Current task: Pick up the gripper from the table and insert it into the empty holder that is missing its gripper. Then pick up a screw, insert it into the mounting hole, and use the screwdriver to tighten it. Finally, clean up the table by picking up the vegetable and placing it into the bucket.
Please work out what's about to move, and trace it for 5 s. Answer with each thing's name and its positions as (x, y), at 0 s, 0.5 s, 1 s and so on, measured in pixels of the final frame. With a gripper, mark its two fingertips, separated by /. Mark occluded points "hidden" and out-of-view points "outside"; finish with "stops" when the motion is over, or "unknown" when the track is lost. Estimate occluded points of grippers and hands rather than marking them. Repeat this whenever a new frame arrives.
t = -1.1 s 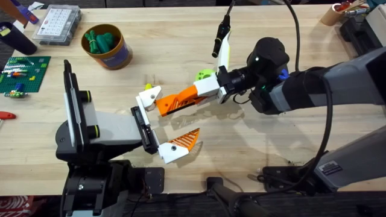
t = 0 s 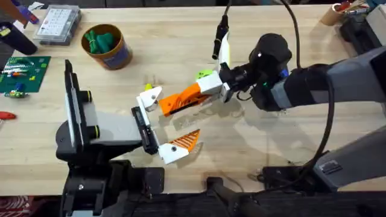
orange gripper finger: (176, 104) (175, 103) (173, 102) (172, 101) (169, 102) (168, 100) (166, 97) (164, 96) (163, 95) stops
left gripper: (184, 95)/(200, 128) (184, 95)/(200, 128) (184, 95)/(200, 128) (184, 95)/(200, 128) (183, 94)/(200, 127) (182, 93)/(200, 126) (181, 92)/(199, 125) (181, 91)/(198, 124) (180, 90)/(198, 123) stops
right gripper: (170, 112)/(175, 110) (169, 110)/(174, 108) (168, 108)/(173, 107) (166, 107)/(171, 106) (163, 109)/(168, 107) (161, 107)/(167, 106) (158, 104)/(164, 103) (153, 102)/(160, 102) (151, 102)/(158, 102) stops

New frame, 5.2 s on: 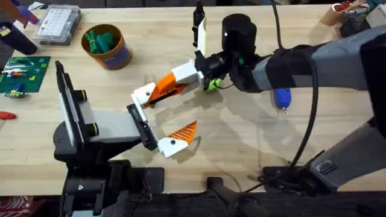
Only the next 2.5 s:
left gripper: (178, 87)/(197, 121) (178, 87)/(197, 121) (178, 87)/(197, 121) (179, 89)/(197, 122) (183, 95)/(200, 128) (184, 95)/(200, 128)
right gripper: (148, 102)/(155, 101) (148, 102)/(155, 101) (148, 102)/(155, 101) (148, 100)/(156, 101) (154, 88)/(162, 96) (162, 77)/(167, 87)

